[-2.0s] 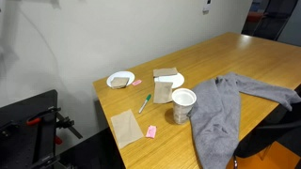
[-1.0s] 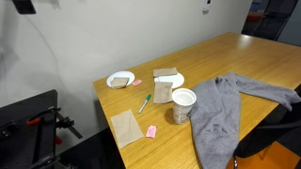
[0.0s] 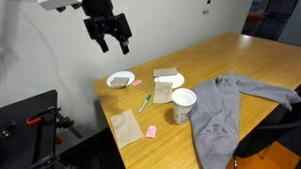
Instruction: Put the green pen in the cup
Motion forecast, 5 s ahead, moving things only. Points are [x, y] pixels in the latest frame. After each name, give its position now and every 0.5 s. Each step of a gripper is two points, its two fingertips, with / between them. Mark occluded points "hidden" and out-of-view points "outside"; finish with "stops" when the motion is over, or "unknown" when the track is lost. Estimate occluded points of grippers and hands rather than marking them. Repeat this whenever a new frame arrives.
gripper: [126, 52]/[107, 51] [140, 65]/[121, 63] [149, 79]/[131, 76] [151, 85]/[134, 82] [153, 86]/[136, 83] [152, 96]/[137, 91] [152, 98]/[137, 93] [152, 95]/[138, 92] [154, 97]/[141, 94] [151, 98]/[147, 97] [149, 96]/[147, 95]

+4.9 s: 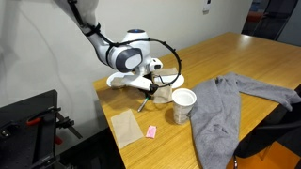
green-capped marker pen: [144, 102] [143, 91] [142, 79] [145, 69] [149, 60] [155, 60] [161, 59] [166, 60] [175, 62] [181, 63] [185, 66]
gripper: [150, 97]/[148, 96] [148, 87]/[146, 86] [149, 74]/[147, 74] [151, 61]/[148, 60] [159, 58]/[158, 57] [164, 60]/[163, 59] [165, 60]/[164, 59] [176, 57]/[176, 57] [185, 59]/[186, 58] [188, 59]/[190, 58] [189, 62]/[192, 61]

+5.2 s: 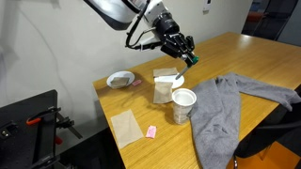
green-capped marker pen: [187, 68] [192, 69] [195, 74] [194, 80] [193, 85] [192, 89] [189, 96] [182, 109] [184, 107] stops
gripper: [192, 64]/[195, 63] [196, 64]/[199, 63] [199, 69]/[202, 68] [198, 75]/[201, 74] [196, 81]/[199, 80] [192, 89]/[196, 87] [184, 90]/[198, 86] [182, 90]/[199, 85] [183, 79]/[200, 74] [181, 46]/[202, 40] [171, 23]/[196, 20]

